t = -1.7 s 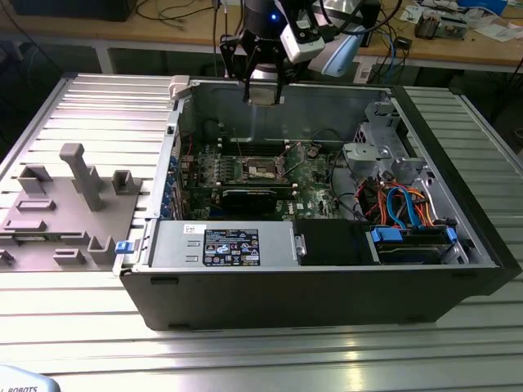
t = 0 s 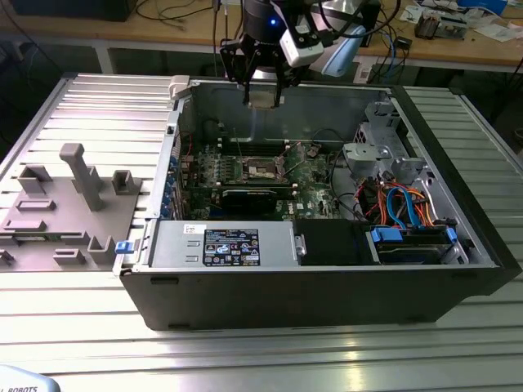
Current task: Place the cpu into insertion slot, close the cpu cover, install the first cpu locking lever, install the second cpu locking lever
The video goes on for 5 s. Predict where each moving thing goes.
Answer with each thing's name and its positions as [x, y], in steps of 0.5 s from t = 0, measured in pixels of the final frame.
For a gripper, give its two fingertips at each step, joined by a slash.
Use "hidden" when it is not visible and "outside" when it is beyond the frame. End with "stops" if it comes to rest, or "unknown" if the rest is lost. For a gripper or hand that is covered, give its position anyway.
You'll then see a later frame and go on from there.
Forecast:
silver square CPU: [261, 100] [261, 100] [261, 101] [261, 102] [261, 103] [261, 105] [261, 106] [261, 108] stops
gripper: [274, 105]/[248, 103] [274, 105]/[248, 104] [274, 106]/[248, 105] [274, 107]/[248, 105] [274, 108]/[248, 106] [273, 109]/[248, 108] [273, 111]/[248, 109] [273, 113]/[248, 111] stops

